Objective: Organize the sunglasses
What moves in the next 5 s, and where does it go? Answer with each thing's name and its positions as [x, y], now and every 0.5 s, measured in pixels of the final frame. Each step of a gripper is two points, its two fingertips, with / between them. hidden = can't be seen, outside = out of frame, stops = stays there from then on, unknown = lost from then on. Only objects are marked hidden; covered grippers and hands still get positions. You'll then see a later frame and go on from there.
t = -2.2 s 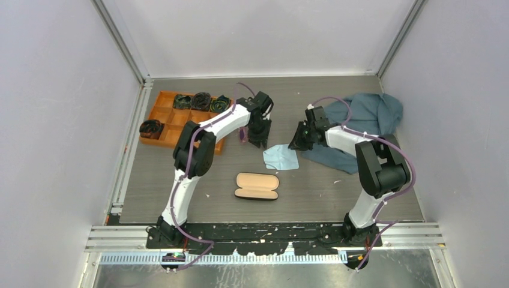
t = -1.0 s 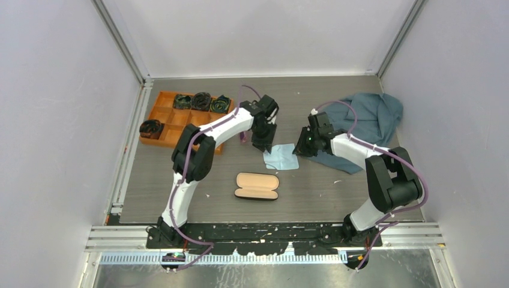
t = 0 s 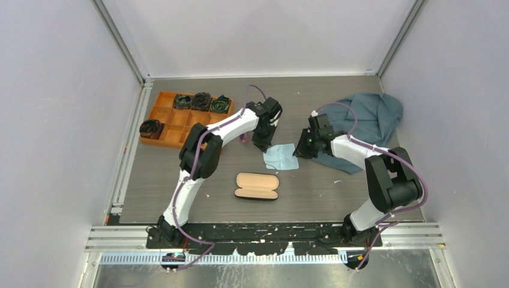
robot's left gripper: [265, 151]/[266, 151] [266, 144]/[267, 144] [260, 137]/[268, 139] [255, 152]/[263, 153] [258, 154]/[262, 154] [260, 157]/[264, 157] stops

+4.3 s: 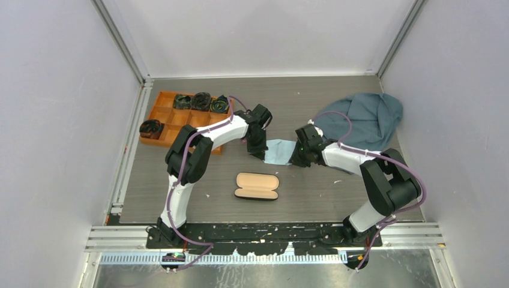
small light blue cleaning cloth: [280, 152] [280, 151] [279, 150] [277, 130] [279, 124] [278, 137] [276, 152] [276, 157] stops
robot's left gripper: [264, 159]/[264, 159] [264, 159]/[264, 159] [264, 154]/[264, 154] [271, 121]/[272, 121] [265, 115]/[265, 115] [264, 158]/[264, 158] [260, 166]/[261, 166] [252, 163]/[257, 163] [259, 139]/[263, 139] [254, 140]/[259, 140] [256, 144]/[261, 144]
robot's right gripper: [290, 162]/[293, 163] [291, 162]/[291, 162] [293, 157]/[293, 157] [291, 122]/[291, 122] [294, 114]/[294, 114] [295, 155]/[295, 155] [292, 166]/[292, 166] [293, 167]/[297, 168] [298, 143]/[303, 145] [289, 141]/[294, 142] [288, 141]/[293, 142]

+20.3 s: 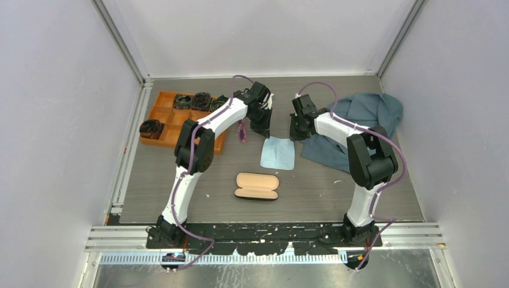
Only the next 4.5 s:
robot's left gripper: [269, 137]/[269, 137] [268, 138]/[269, 138] [266, 143]/[266, 143] [265, 152]/[265, 152] [265, 154]/[266, 154] [265, 155]/[265, 155] [265, 155]/[265, 155] [264, 157]/[266, 157] [261, 150]/[266, 151] [267, 150]/[271, 150]
robot's right gripper: [292, 139]/[292, 139] [293, 143]/[293, 143] [293, 144]/[293, 144] [293, 151]/[293, 151] [293, 157]/[293, 157] [293, 158]/[293, 158] [294, 162]/[294, 162] [293, 163]/[293, 163] [291, 161]/[297, 162] [288, 159]/[293, 159]

